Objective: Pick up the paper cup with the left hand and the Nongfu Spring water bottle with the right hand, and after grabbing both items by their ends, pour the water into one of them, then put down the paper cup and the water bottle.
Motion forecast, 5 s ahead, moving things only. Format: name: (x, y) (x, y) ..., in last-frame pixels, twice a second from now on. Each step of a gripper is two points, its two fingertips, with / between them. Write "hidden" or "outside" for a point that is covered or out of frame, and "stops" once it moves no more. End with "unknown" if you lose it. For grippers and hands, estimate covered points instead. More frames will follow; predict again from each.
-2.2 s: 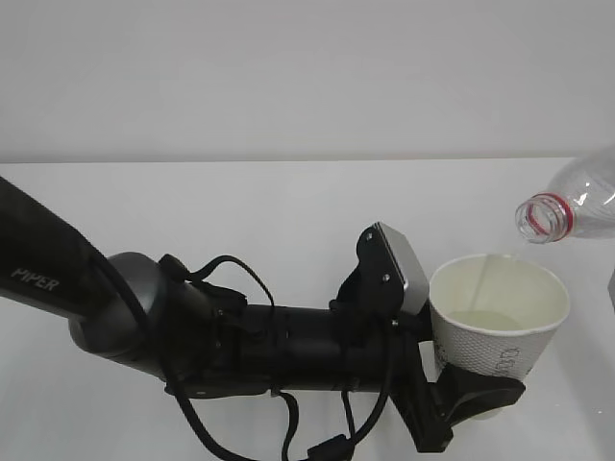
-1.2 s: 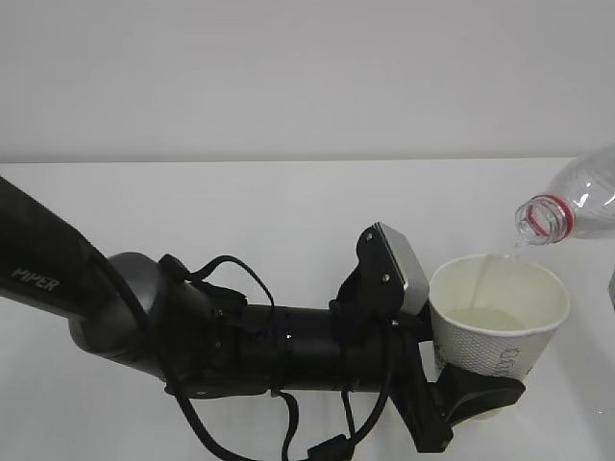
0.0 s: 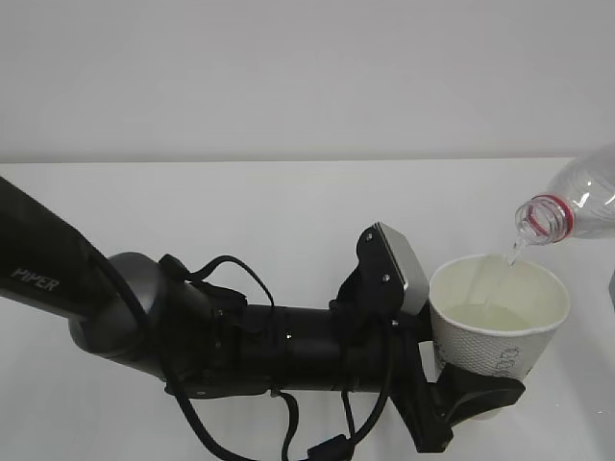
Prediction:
clear water bottle with red label: (579, 198) (579, 198) (579, 196) (580, 192) (580, 193) (580, 194) (580, 194) (580, 193) (580, 193) (581, 190) (590, 159)

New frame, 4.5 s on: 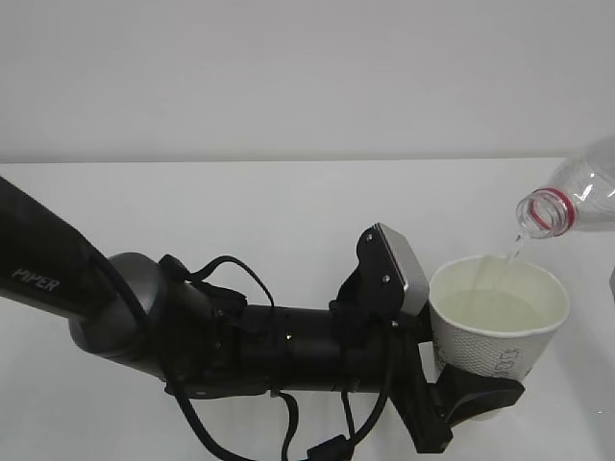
clear water bottle with red label: (580, 191) (589, 160) (598, 129) (603, 153) (607, 195) (603, 225) (598, 240) (591, 231) (587, 232) (588, 244) (589, 256)
robot's right gripper: outside outside outside outside outside outside (613, 184)/outside (588, 196)/outside (571, 209)/outside (563, 228)/(605, 229) (563, 227)/(605, 228)

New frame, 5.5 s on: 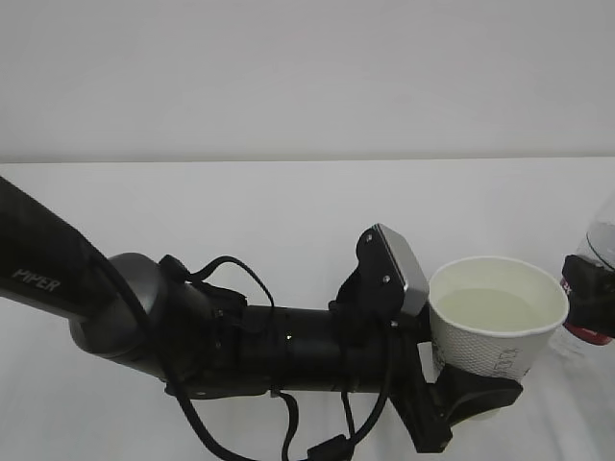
white paper cup: (495, 331) (495, 331) (493, 328) (490, 324) (488, 326) (486, 327) (486, 327) (486, 327) (486, 326) (478, 316) (452, 290)
clear water bottle with red label: (591, 286) (590, 296) (588, 299) (585, 298) stops
robot's left gripper: (496, 327)/(532, 379) (496, 326)/(532, 379) (494, 323)/(531, 375) (491, 317)/(529, 366) (488, 320)/(525, 369) (487, 321)/(524, 369) (487, 321)/(524, 369) (487, 321)/(524, 369) (487, 321)/(524, 369) (480, 313)/(519, 358) (454, 289)/(494, 323)
robot's right gripper: (568, 269)/(611, 271) (570, 284)/(613, 287) (563, 282)/outside (546, 280)/(612, 281) (551, 318)/outside (552, 333)/outside (560, 306)/outside (563, 305)/outside (586, 274)/outside (610, 236)/outside (607, 232)/outside

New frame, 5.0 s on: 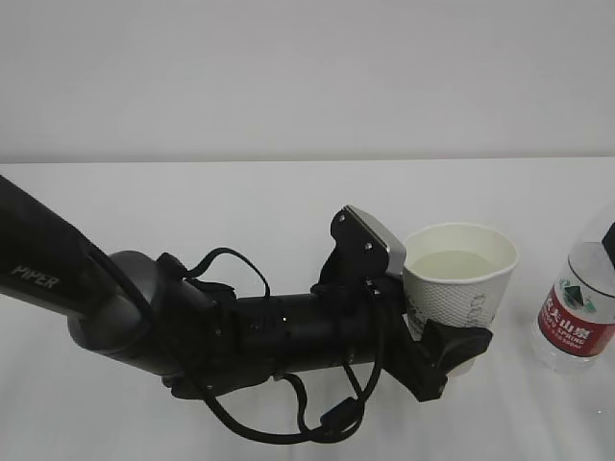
white paper cup: (456, 294) (402, 246) (352, 214) (306, 196) (265, 198) (226, 205) (188, 208) (151, 208) (131, 215) (125, 218) (125, 218)
robot's left gripper: (457, 292)/(498, 327) (407, 244)/(443, 267) (357, 215)/(390, 231) (312, 201)/(343, 213) (276, 211)/(305, 221) (215, 216)/(246, 222) (189, 204)/(223, 210) (143, 218)/(181, 218) (118, 230)/(158, 227) stops
robot's right gripper: (610, 231)/outside (597, 234)/outside (612, 231)/outside outside stops

